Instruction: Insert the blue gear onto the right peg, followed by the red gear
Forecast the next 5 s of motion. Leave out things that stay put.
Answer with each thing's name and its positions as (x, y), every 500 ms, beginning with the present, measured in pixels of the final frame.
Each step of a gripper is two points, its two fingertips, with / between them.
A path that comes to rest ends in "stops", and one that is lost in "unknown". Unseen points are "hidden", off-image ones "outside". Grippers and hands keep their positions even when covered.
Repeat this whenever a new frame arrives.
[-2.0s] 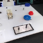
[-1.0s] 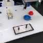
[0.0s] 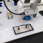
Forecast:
blue gear: (27, 18) (28, 18) (29, 17) (32, 17) (33, 18) (32, 20) (30, 22) (29, 24) (27, 24) (27, 24) (27, 23)
gripper: (21, 22)/(31, 19) (21, 23)/(31, 20) (23, 22)/(29, 21) (24, 22)/(32, 20) (25, 24)/(33, 21) (22, 28)/(32, 25) (21, 32)/(30, 29) (19, 32)/(29, 29) (17, 32)/(26, 30) stops

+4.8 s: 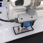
blue gear: (27, 24) (27, 23) (27, 23) (27, 23) (27, 24) (27, 24) (28, 24) (27, 24) (28, 24) (27, 26) (27, 27)
gripper: (17, 33)/(26, 30) (17, 32)/(26, 29) (17, 33)/(27, 30) (17, 32)/(27, 29) (16, 33)/(26, 30) (17, 33)/(27, 30) (18, 32)/(27, 30) (17, 33)/(27, 31) (18, 33)/(28, 30) (18, 34)/(27, 31) (18, 37)/(27, 34)

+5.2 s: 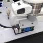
red gear: hidden hidden hidden hidden hidden (31, 13) (31, 13) (31, 13) (31, 13) (32, 13) (33, 10)
gripper: (18, 37)/(27, 34) (17, 34)/(31, 30) (18, 26)/(32, 22) (22, 18)/(34, 15) (25, 15)/(35, 12) (24, 15)/(34, 12) (24, 16)/(33, 14) (24, 16)/(33, 14) (24, 16)/(33, 14) (27, 15)/(31, 14) (27, 12)/(32, 11)

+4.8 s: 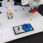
red gear: (33, 11) (33, 9) (33, 10) (33, 11) (34, 15) (32, 20) (30, 23) (28, 24) (28, 23) (28, 23) (28, 24)
gripper: (28, 13)/(32, 12) (27, 12)/(31, 11) (25, 12)/(30, 11) (24, 14)/(30, 13) (25, 19)/(31, 18) (24, 26)/(30, 24) (21, 29)/(27, 27) (19, 31)/(26, 29) (19, 29)/(26, 27) (19, 30)/(25, 29) (19, 30)/(25, 29)

